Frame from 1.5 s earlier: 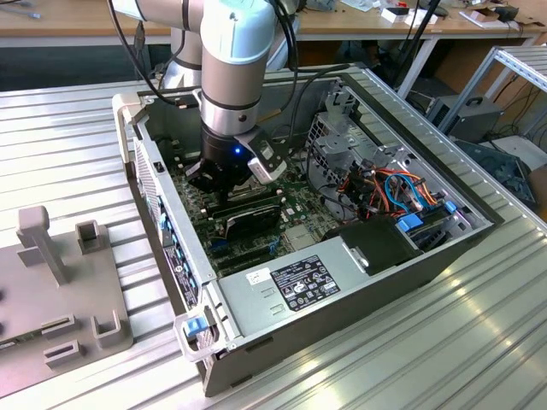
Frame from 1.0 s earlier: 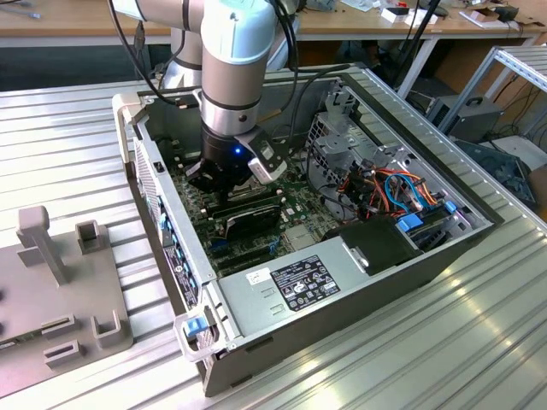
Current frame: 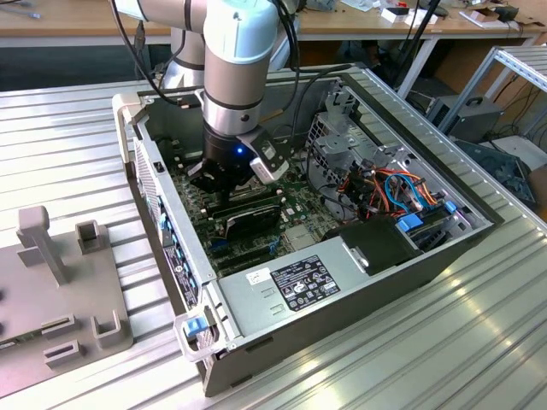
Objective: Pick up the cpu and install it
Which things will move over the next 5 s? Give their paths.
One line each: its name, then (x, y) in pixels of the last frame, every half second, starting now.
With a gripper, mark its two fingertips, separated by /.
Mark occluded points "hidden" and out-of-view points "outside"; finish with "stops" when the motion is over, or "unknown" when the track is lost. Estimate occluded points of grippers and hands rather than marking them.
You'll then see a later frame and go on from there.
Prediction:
gripper: (224, 200)/(224, 200) (224, 200)/(224, 200) (224, 200)/(224, 201) (224, 200)/(224, 201) (225, 197)/(225, 197) (226, 192)/(225, 192) (226, 186)/(226, 186) (227, 183)/(227, 183) (229, 174)/(229, 174) (231, 166)/(231, 166) (236, 165)/(236, 165)

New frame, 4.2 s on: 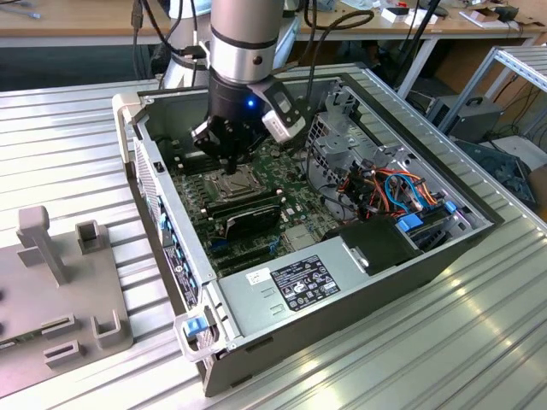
gripper: (230, 171)/(229, 171) (233, 165)/(233, 165) (236, 166)/(236, 166) (236, 171)/(236, 171) (238, 175)/(238, 175) (237, 179)/(237, 179) (237, 179)/(236, 179) (235, 182)/(235, 182) (232, 186)/(231, 186) (228, 189)/(227, 189) (227, 191)/(227, 191)

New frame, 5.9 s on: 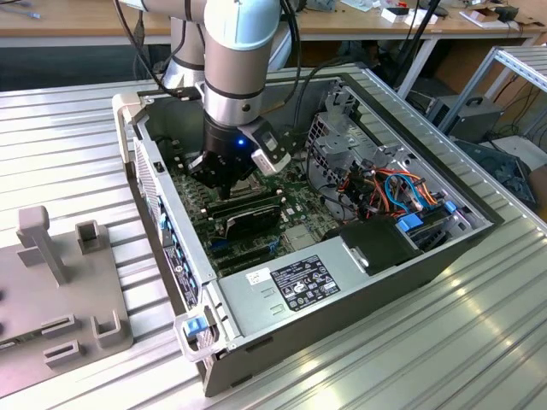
gripper: (224, 195)/(224, 195) (221, 197)/(220, 197) (221, 198)/(220, 198) (220, 200)/(220, 200) (220, 200)/(220, 200) (221, 198)/(221, 198) (222, 193)/(222, 193) (224, 193)/(223, 193) (234, 190)/(234, 190) (241, 188)/(241, 188) (239, 183)/(239, 183)

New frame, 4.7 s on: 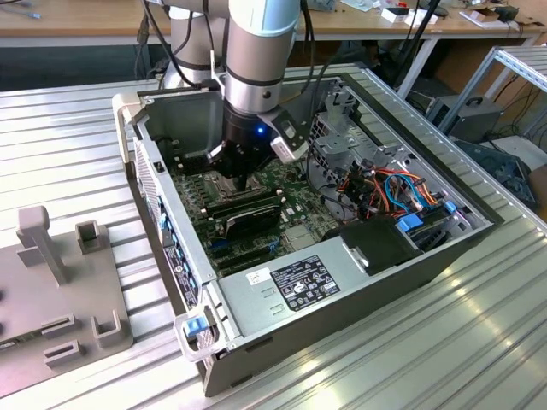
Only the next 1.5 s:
gripper: (240, 187)/(240, 187) (239, 180)/(239, 180) (241, 176)/(241, 176) (240, 172)/(240, 172)

